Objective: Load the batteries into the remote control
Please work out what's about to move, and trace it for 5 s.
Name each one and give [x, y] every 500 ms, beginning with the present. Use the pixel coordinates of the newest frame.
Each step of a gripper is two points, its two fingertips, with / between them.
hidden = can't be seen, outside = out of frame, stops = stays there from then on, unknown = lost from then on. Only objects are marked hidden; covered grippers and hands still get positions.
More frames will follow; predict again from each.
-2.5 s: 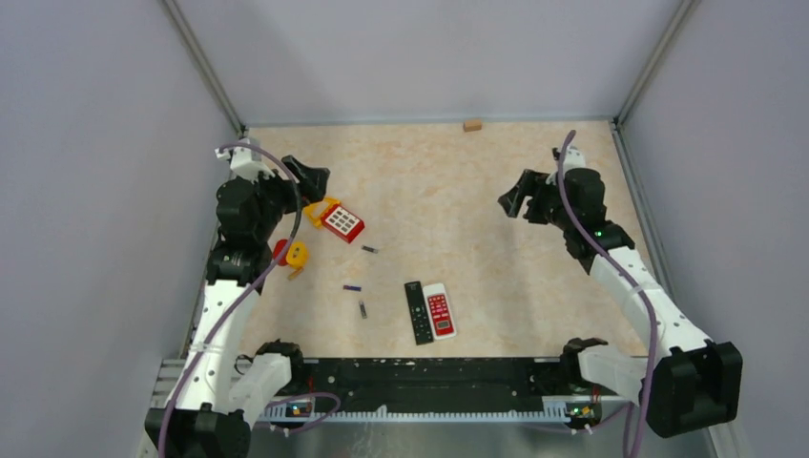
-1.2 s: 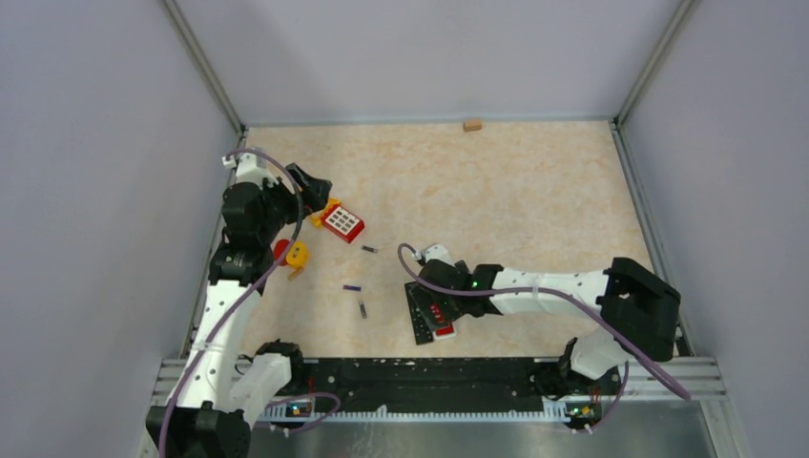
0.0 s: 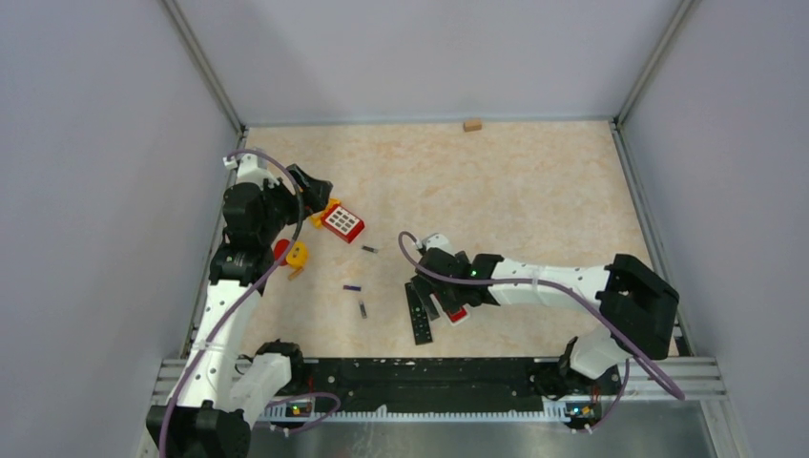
white remote control with red face: [450, 299] [447, 290] [440, 271] [421, 220] [404, 177] [402, 171] [403, 176] [408, 189] [412, 204] [416, 217] [420, 228]
robot's left gripper: [300, 196]/[329, 183] [311, 194]/[338, 184] [311, 192]/[338, 182] [332, 193]/[353, 180] [383, 201]/[394, 196] [400, 197]/[404, 189] [409, 198]/[410, 193] [396, 206]/[408, 207] [405, 219]/[420, 231] [404, 234]/[417, 250] [402, 238]/[413, 257]
robot's right gripper: [432, 307]/[462, 291] [443, 309]/[465, 293] [435, 287]/[452, 277] [410, 210]/[424, 211] [401, 167]/[401, 172] [401, 167]/[399, 171] [398, 169]/[397, 174] [408, 180]/[420, 184] [414, 185]/[432, 190] [431, 209]/[451, 208] [430, 221]/[439, 220]

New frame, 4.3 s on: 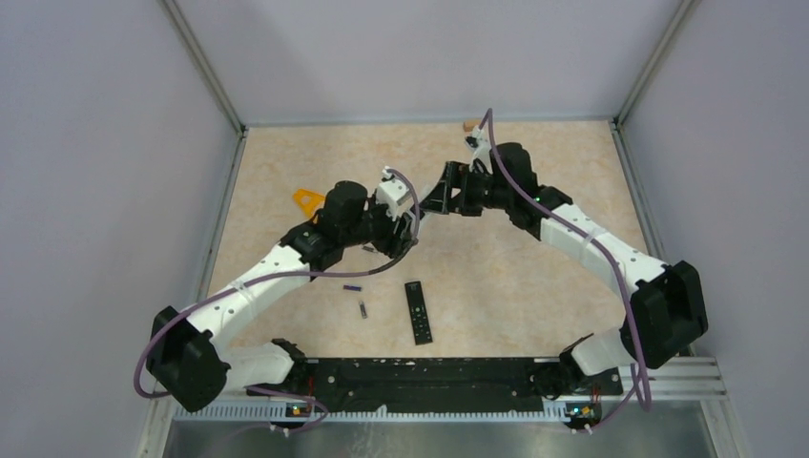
white remote control with red face: [415, 213] [418, 223] [417, 211] [422, 168] [422, 149] [419, 154] [422, 174] [422, 188] [419, 192] [420, 199] [415, 203]
white battery cover: hidden [436, 216] [435, 201] [445, 166] [449, 152] [445, 158] [445, 181] [445, 197] [442, 202] [443, 211] [448, 221]
robot's left gripper: [403, 226]/[417, 240] [403, 238]/[414, 256] [397, 225]/[418, 254] [372, 169]/[403, 173] [419, 162]/[420, 159] [419, 159]/[418, 156] [422, 174]/[423, 173] [420, 190]/[421, 188] [417, 190]/[418, 189] [417, 200]/[420, 199] [415, 207]/[418, 207]
robot's right gripper: [421, 205]/[442, 207] [432, 218]/[445, 217] [428, 214]/[431, 214] [443, 153]/[446, 153] [442, 150]/[442, 151] [439, 155]/[439, 156] [440, 175]/[444, 178] [441, 195]/[443, 196] [440, 197]/[445, 202] [439, 211]/[441, 215] [443, 223]/[444, 225]

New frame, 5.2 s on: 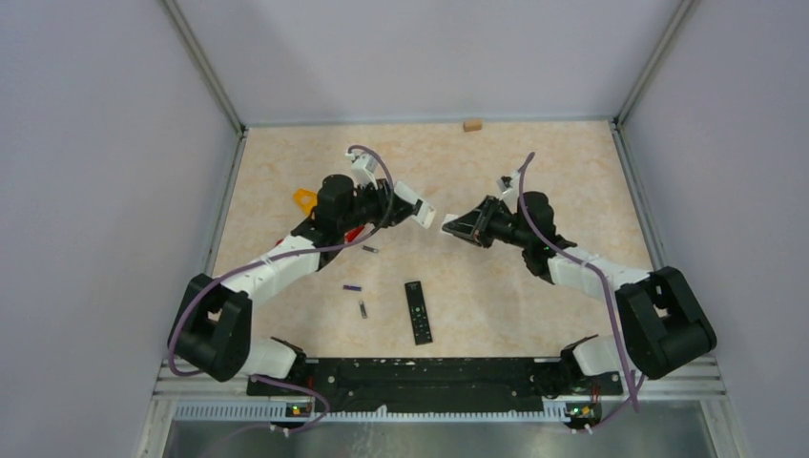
white remote control with red face: [412, 204] [400, 191] [383, 179] [308, 173] [273, 177] [253, 180] [249, 182] [259, 179] [326, 177] [380, 172] [387, 166]
white battery cover: [450, 224] [450, 250] [450, 259] hidden [450, 259] stops
small dark battery: [363, 309] [363, 309] [363, 309] [363, 309] [363, 309] hidden hidden hidden hidden [420, 175] [414, 161]
robot's left gripper: [412, 207]/[416, 208] [401, 196]/[405, 196] [386, 184]/[390, 184] [311, 174]/[317, 171] [275, 180]/[280, 176] [255, 183]/[260, 179] [254, 185]/[259, 181] [260, 184]/[266, 180] [323, 181]/[328, 179] [385, 174]/[386, 172] [391, 169]/[391, 167]
robot's right gripper: [445, 226]/[446, 227] [452, 252]/[457, 255] [456, 259]/[466, 263] [369, 274]/[379, 266] [357, 284]/[367, 271] [356, 310]/[365, 299] [360, 306]/[366, 300] [366, 302]/[368, 301] [415, 228]/[416, 228] [423, 166]/[425, 166] [416, 150]/[418, 150]

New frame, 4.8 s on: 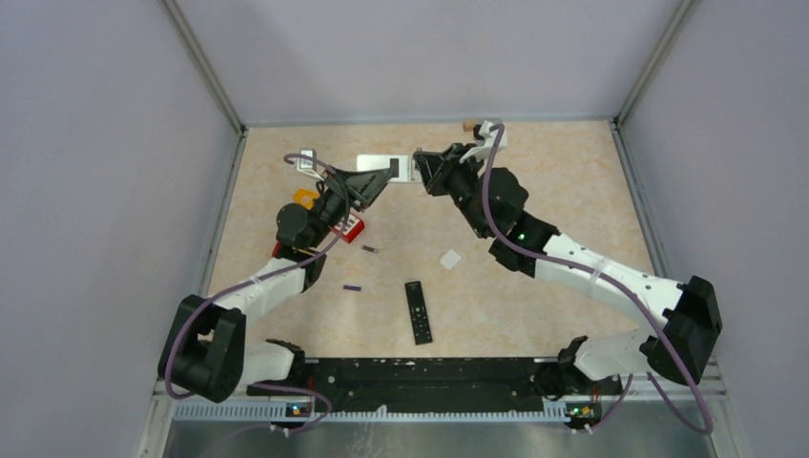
small dark battery: [415, 161] [412, 161] [410, 162] [407, 164] hidden hidden [397, 163] [398, 161] [399, 164] stops
robot's left gripper: [391, 170]/[391, 169] [390, 167]/[389, 165] [390, 168]/[389, 166] [391, 169]/[390, 166] [389, 168]/[388, 166] [385, 169]/[383, 167] [376, 170]/[375, 168] [375, 167]/[374, 165] [378, 169]/[377, 167] stops
robot's right gripper: [418, 152]/[420, 152] [416, 151]/[418, 151] [413, 152]/[416, 152] [409, 156]/[416, 156] [406, 152]/[417, 153] [395, 149]/[429, 152] [410, 144]/[433, 163] [402, 140]/[408, 169] [391, 149]/[394, 176] [389, 153]/[392, 179] [395, 147]/[396, 171]

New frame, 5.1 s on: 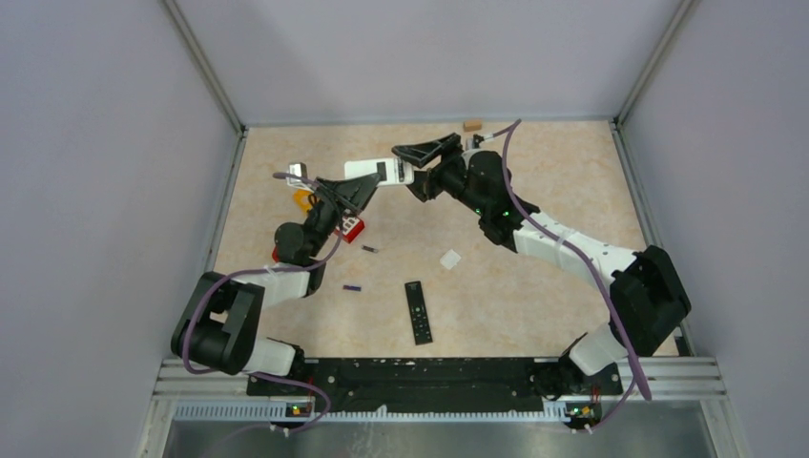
white remote control with red face: [379, 171] [380, 168] [380, 166] [384, 163] [385, 167] [386, 171] [387, 174] [387, 176] [386, 174] [377, 177] [311, 179]
small dark battery: [401, 170] [402, 168] [403, 166] [406, 166] [406, 169] [408, 174] [408, 177] [409, 180] [407, 177] [399, 181] [329, 178]
robot's left gripper: [380, 174]/[379, 173] [378, 172]/[377, 171] [381, 169]/[379, 167] [384, 165]/[382, 162] [384, 167]/[383, 164] [387, 177]/[386, 175] [387, 177]/[386, 175] [388, 178]/[386, 176] [388, 177]/[386, 175] [380, 179]/[380, 178] [312, 180]/[315, 177]
robot's right gripper: [395, 149]/[396, 170] [394, 153]/[395, 163] [396, 152]/[397, 161] [398, 154]/[399, 160] [398, 155]/[405, 173] [404, 156]/[408, 166] [406, 166]/[411, 173] [412, 169]/[416, 173] [412, 168]/[414, 170] [412, 164]/[425, 171] [389, 208]/[403, 204]

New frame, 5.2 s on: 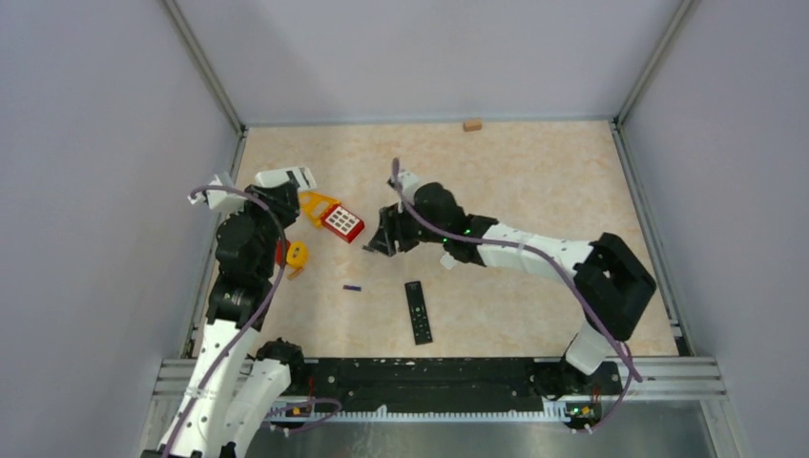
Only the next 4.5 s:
white remote control with red face: [286, 180] [277, 170] [282, 170] [284, 171] [307, 170] [347, 172] [376, 179] [389, 183] stops
small dark battery: [303, 177] [296, 168] [301, 168] [303, 168] [327, 169] [368, 174] [396, 183] [409, 188] stops
small blue-purple battery: [351, 287] [351, 287] hidden hidden hidden [409, 201] [418, 196] stops
robot's left gripper: [289, 184]/[293, 181] [276, 174]/[281, 171] [285, 174]/[290, 171] [286, 174]/[291, 171] [298, 175]/[303, 173] [357, 172]/[359, 172] [379, 181]/[380, 180] [393, 186]/[394, 184] stops
robot's right gripper: [369, 245]/[383, 236] [355, 289]/[365, 272] [354, 293]/[360, 279] [354, 287]/[355, 285] [377, 263]/[377, 263] [417, 191]/[417, 192] [422, 196]/[423, 196] stops

